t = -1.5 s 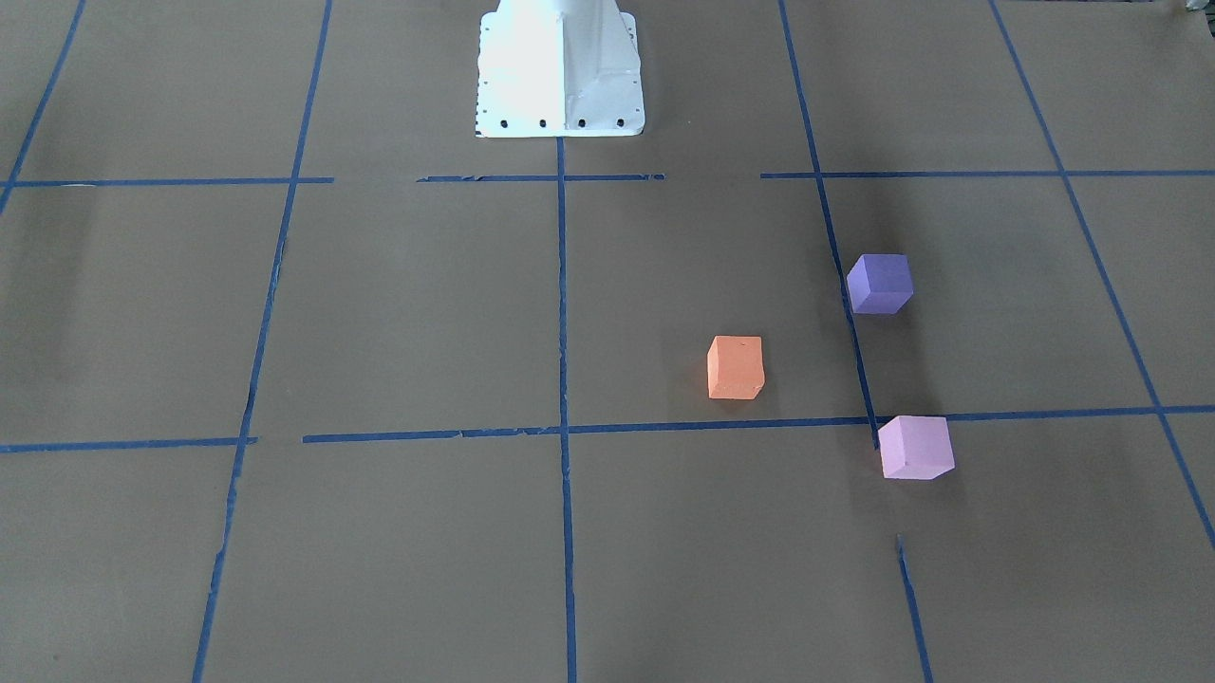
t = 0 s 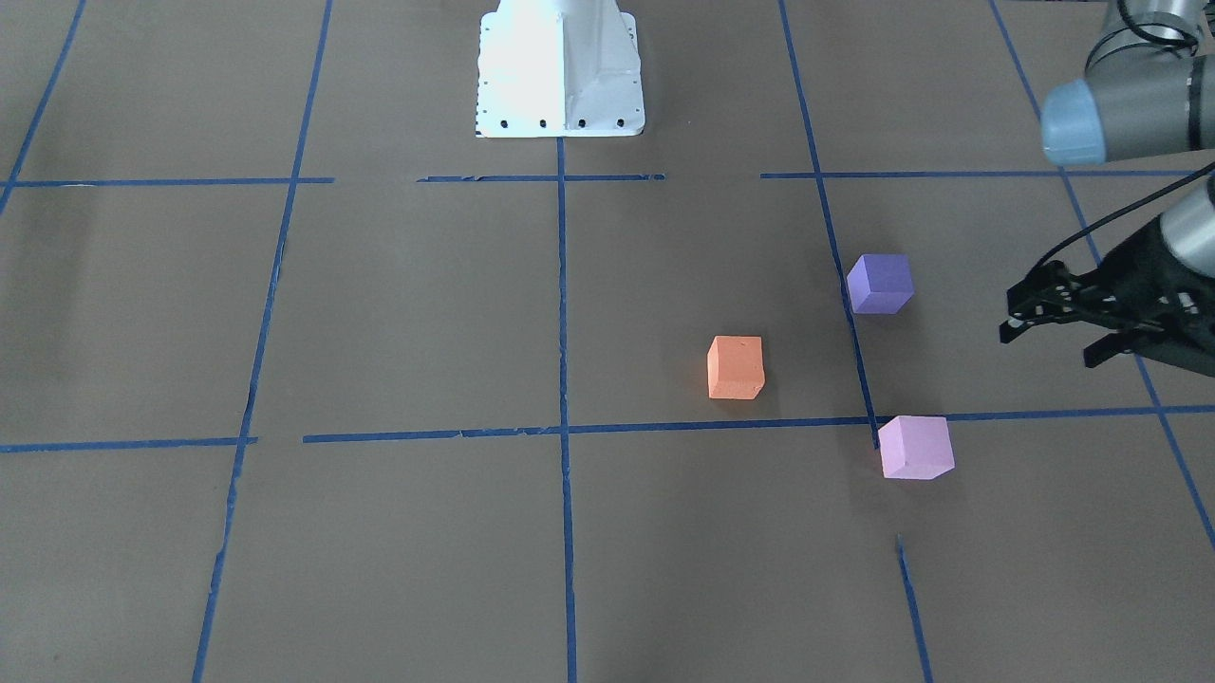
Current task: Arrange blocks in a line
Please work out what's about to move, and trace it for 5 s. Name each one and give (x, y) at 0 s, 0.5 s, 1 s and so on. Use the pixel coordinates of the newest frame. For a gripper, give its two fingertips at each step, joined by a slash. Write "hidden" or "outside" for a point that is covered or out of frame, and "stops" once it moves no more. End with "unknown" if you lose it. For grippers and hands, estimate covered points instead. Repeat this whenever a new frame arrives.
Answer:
orange block: (735, 366) (735, 366) (735, 366) (735, 366) (735, 366) (746, 371) (793, 368) (849, 364) (900, 361) stops
robot's left gripper: (1085, 360)/(1006, 337) (866, 358)/(792, 346) (784, 362)/(714, 357) (771, 367)/(705, 362) (764, 363)/(701, 359) (755, 368)/(717, 365) (862, 363)/(825, 361) (924, 355)/(887, 352) (919, 359)/(872, 355) (948, 360)/(882, 356) (1043, 346)/(971, 341)

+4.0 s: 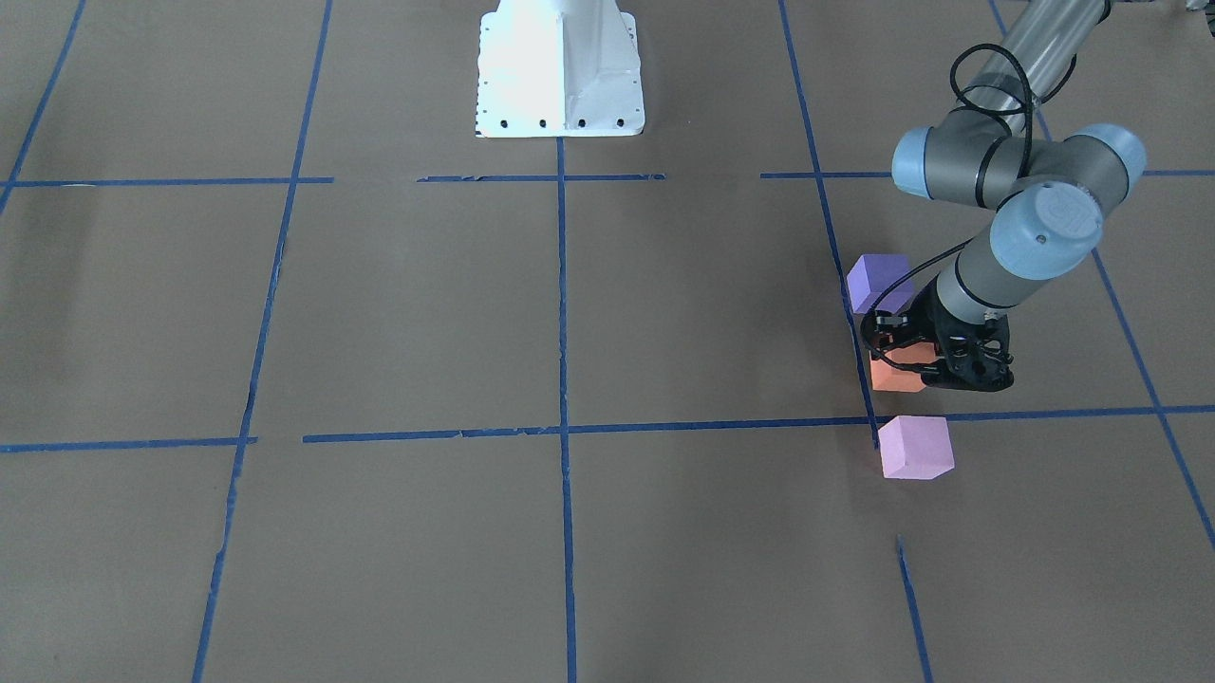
robot's left gripper: (917, 359)/(874, 355) (944, 360)/(878, 356) (1028, 348)/(957, 343) outside/(1166, 310) outside outside outside stops

